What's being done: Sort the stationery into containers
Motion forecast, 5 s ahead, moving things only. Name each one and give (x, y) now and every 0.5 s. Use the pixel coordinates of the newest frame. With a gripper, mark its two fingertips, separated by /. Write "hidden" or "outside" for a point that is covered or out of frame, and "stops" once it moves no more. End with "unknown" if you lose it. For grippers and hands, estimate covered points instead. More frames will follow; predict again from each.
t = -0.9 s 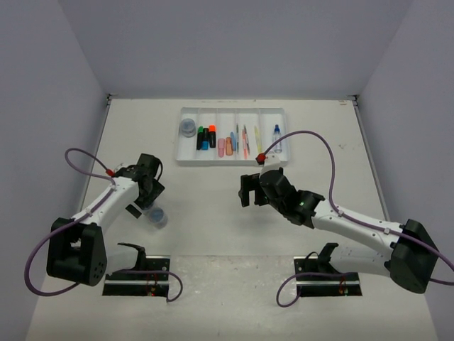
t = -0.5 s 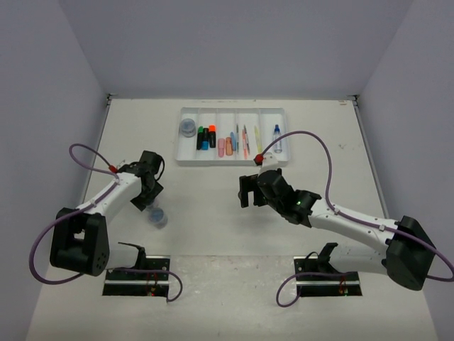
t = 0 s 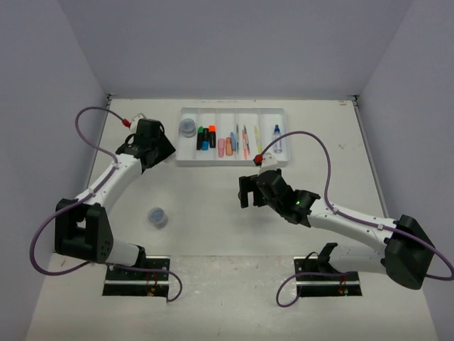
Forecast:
clear jar of paper clips: (165, 153) (184, 143) (185, 141) (187, 139) (187, 138) (188, 138) (188, 139) (188, 139) (188, 139) (188, 139) hidden
clear jar of paper clips: (157, 217) (157, 217) (157, 217) (157, 217) (157, 217) (157, 217) (157, 217) (158, 217) (159, 217) (171, 176) (186, 152)
robot's left gripper: (159, 158)/(172, 150) (178, 143)/(191, 139) (179, 133)/(192, 129) (181, 136)/(195, 132) (181, 138)/(194, 135) (176, 136)/(196, 132) (156, 168)/(176, 153) (143, 219)/(165, 203) (152, 221)/(164, 213) (161, 187)/(175, 181) (183, 150)/(196, 147)

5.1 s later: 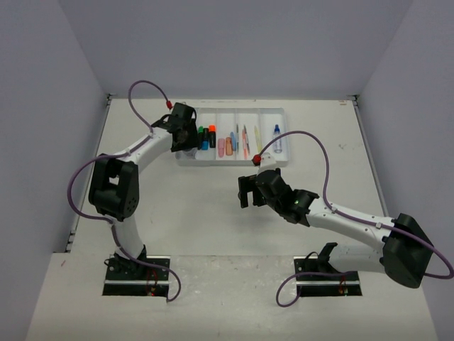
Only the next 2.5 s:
robot's left gripper: (182, 149)/(195, 146) (180, 145)/(194, 142) (179, 148)/(192, 146) (178, 153)/(191, 151) (173, 147)/(196, 144) (145, 153)/(172, 148)
robot's right gripper: (239, 195)/(262, 188) (239, 195)/(262, 188) (239, 195)/(262, 189) (239, 196)/(262, 189) (239, 196)/(262, 189) (269, 174)/(296, 174)

